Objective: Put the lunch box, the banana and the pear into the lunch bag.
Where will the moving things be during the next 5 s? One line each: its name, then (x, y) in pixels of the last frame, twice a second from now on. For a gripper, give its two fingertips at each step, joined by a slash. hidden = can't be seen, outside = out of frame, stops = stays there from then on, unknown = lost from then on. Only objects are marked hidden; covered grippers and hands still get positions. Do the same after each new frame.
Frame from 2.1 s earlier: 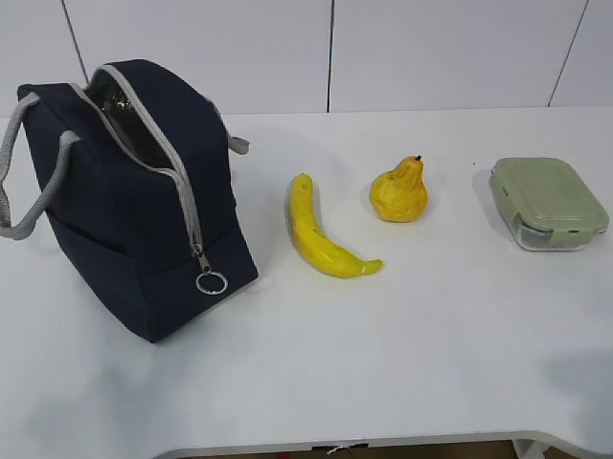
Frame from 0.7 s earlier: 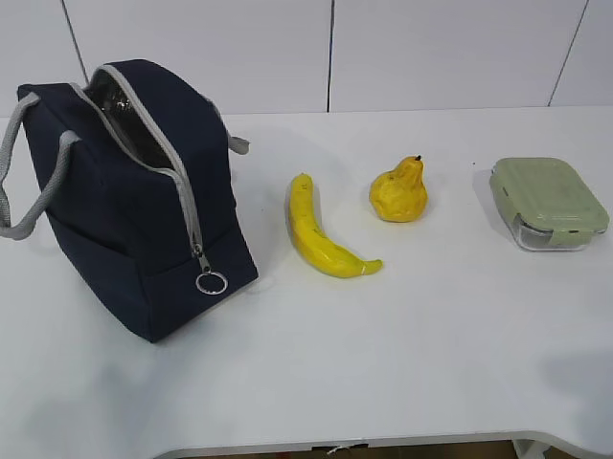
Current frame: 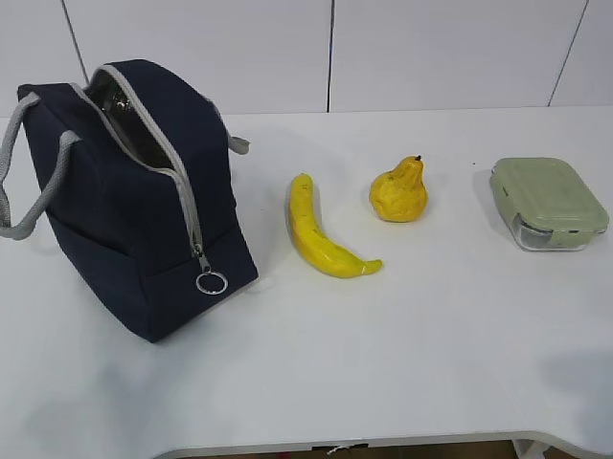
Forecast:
robot's right gripper: outside outside outside outside outside outside outside outside outside outside (609, 161)/outside

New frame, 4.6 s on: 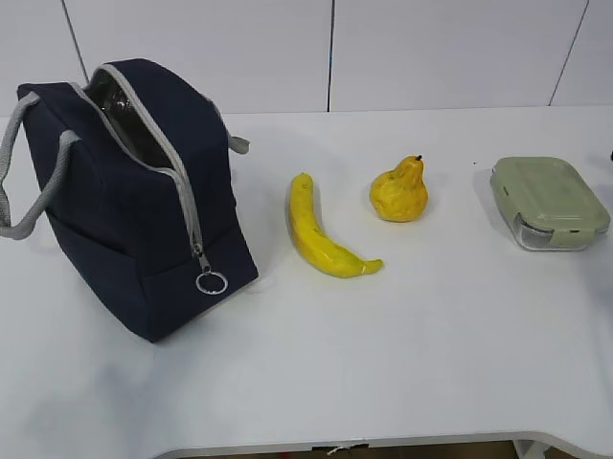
robot's right gripper: outside (608, 160)/outside (604, 165)/outside (600, 172)/(609, 203) (575, 171)/(584, 200) (560, 173)/(570, 200) (557, 181)/(567, 205) (558, 186)/(565, 204) stops

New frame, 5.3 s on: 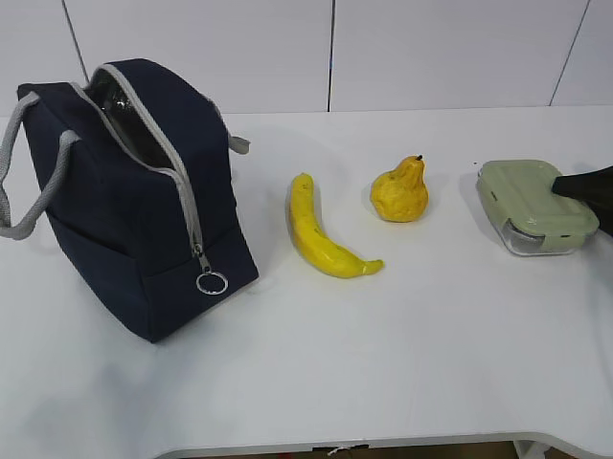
green-lidded glass lunch box: (537, 207) (537, 207) (537, 204) (538, 170) (539, 136) (535, 107) (515, 97) (496, 86) (470, 60) (433, 22) (355, 28)
robot's left gripper: outside outside outside outside outside outside outside outside/(15, 105) (29, 162)/(64, 109) (50, 170)/(82, 117) (73, 149)/(74, 147)
robot's right gripper: (558, 187)/(565, 203) (558, 185)/(565, 202) (559, 183)/(566, 201) (573, 155)/(581, 174) (555, 112)/(562, 134) (564, 71)/(571, 95) (571, 53)/(578, 78) (524, 55)/(531, 80) (485, 23)/(495, 45) outside/(458, 2) outside/(385, 6)

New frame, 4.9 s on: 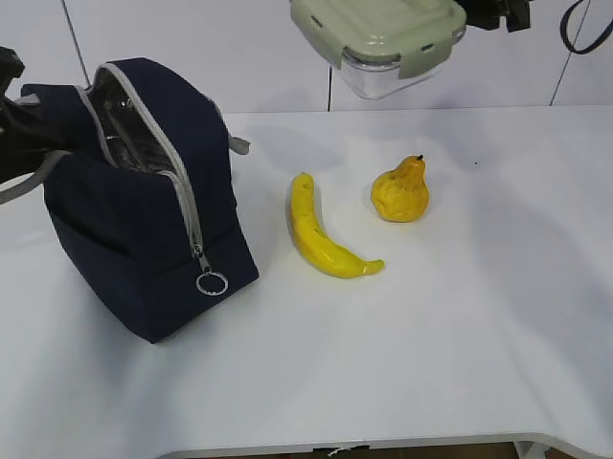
green-lidded glass lunch box: (377, 27) (284, 31) (180, 39) (148, 77) (156, 126) (162, 160) (164, 176) (166, 192) (168, 204) (169, 212) (169, 212)
navy lunch bag: (142, 198) (152, 199) (155, 200) (156, 199) stops
robot's left gripper: (69, 152)/(75, 141) (79, 147)/(80, 146) (82, 144)/(82, 144) (82, 142)/(82, 142) stops
robot's right gripper: outside/(404, 5) outside/(314, 4) outside/(221, 2) (163, 23)/(195, 37) (145, 86)/(173, 70) (157, 155)/(176, 129) (162, 183)/(179, 156) (156, 192)/(174, 162) (153, 200)/(174, 163) (151, 191)/(172, 150) (137, 121)/(161, 75)

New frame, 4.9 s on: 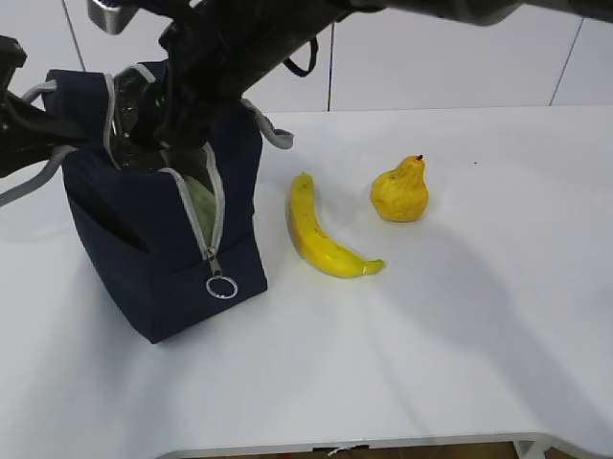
robot's right gripper: (140, 140)/(162, 95) (200, 86)/(233, 44) (299, 104)/(336, 68) (341, 134)/(379, 116) (320, 207)/(353, 187) (310, 212)/(340, 187) (307, 239)/(336, 215) (308, 248)/(336, 223) (310, 258)/(336, 232) (311, 252)/(338, 225) (312, 253)/(338, 226)

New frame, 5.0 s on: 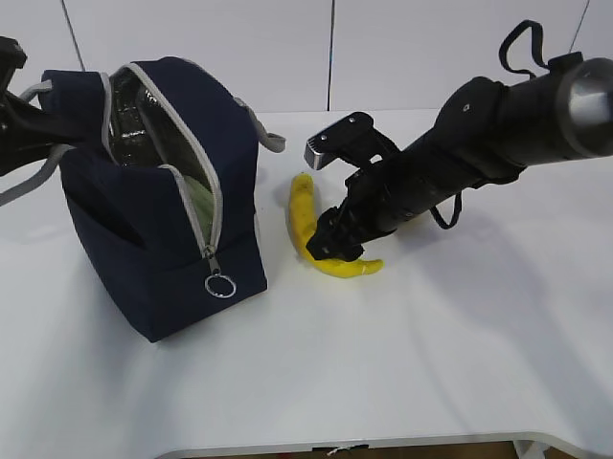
yellow banana: (324, 236) (324, 236) (324, 236) (326, 235) (327, 235) (327, 231) (331, 181) (334, 127) (289, 60) (224, 32) (152, 77)
robot's right gripper: (312, 252)/(338, 225) (312, 259)/(338, 232) (312, 263)/(338, 237) (317, 256)/(331, 242) (317, 256)/(331, 242) (315, 252)/(330, 239) (318, 229)/(332, 214) (327, 151)/(344, 136) (312, 57)/(333, 44) (195, 39)/(219, 25) (137, 85)/(162, 70)

